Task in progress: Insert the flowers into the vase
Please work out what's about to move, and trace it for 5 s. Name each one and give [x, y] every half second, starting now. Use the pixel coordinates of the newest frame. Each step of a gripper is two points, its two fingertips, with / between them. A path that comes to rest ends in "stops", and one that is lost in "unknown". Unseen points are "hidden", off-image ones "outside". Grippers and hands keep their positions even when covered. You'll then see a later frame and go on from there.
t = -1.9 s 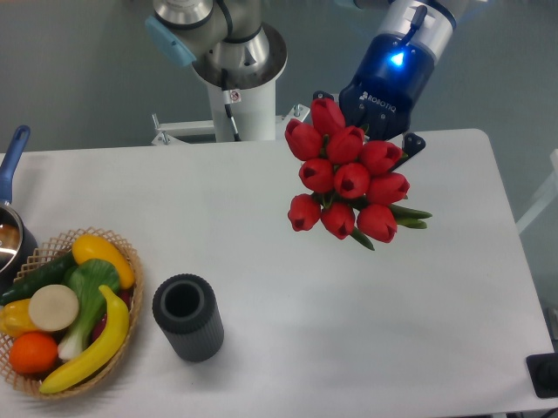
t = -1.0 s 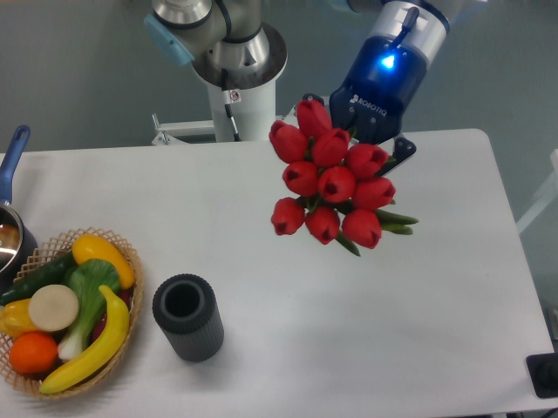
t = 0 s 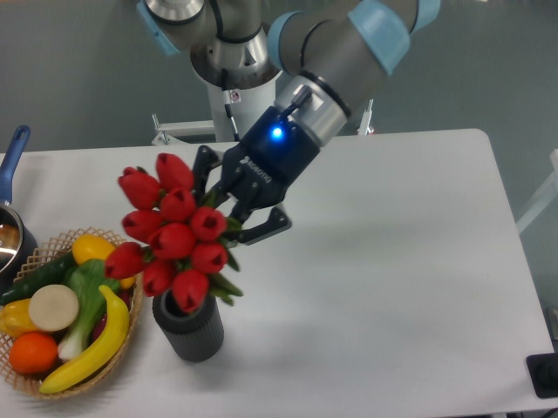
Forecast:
red tulip bouquet: [175, 237] [130, 265] [103, 280] [127, 273] [148, 272] [156, 288] [156, 297] [152, 304] [156, 305] [159, 307] [162, 309]
gripper: [201, 259]/[180, 240] [165, 286]/[146, 265] [144, 302]/[127, 278] [121, 295]/[106, 268] [163, 300]/[149, 273] [163, 311]/[149, 284] [162, 315]/[149, 289] [157, 323]/[144, 297] [160, 320]/[149, 296] [163, 321]/[152, 297] [165, 324]/[154, 300]

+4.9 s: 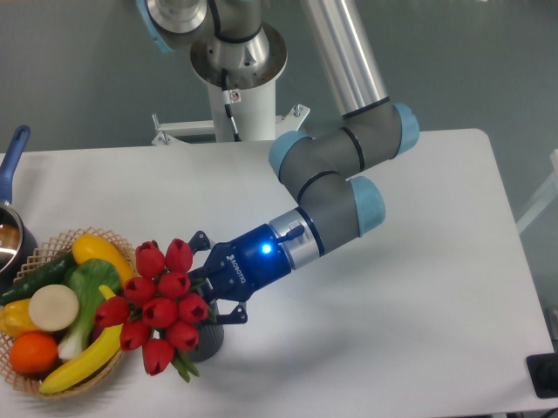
red tulip bouquet: [161, 309] [164, 307] [169, 308] [171, 309] [172, 309] [179, 306] [186, 303] [186, 300] [181, 299] stops
gripper: [165, 325]/[154, 301] [167, 321]/[156, 298] [175, 321]/[163, 298] [176, 324]/[165, 302] [177, 324]/[165, 301] [183, 321]/[171, 297] [186, 324]/[170, 293] [198, 331]/[170, 278] [200, 329]/[170, 276] [208, 322]/[177, 273] [247, 324]/[214, 282]

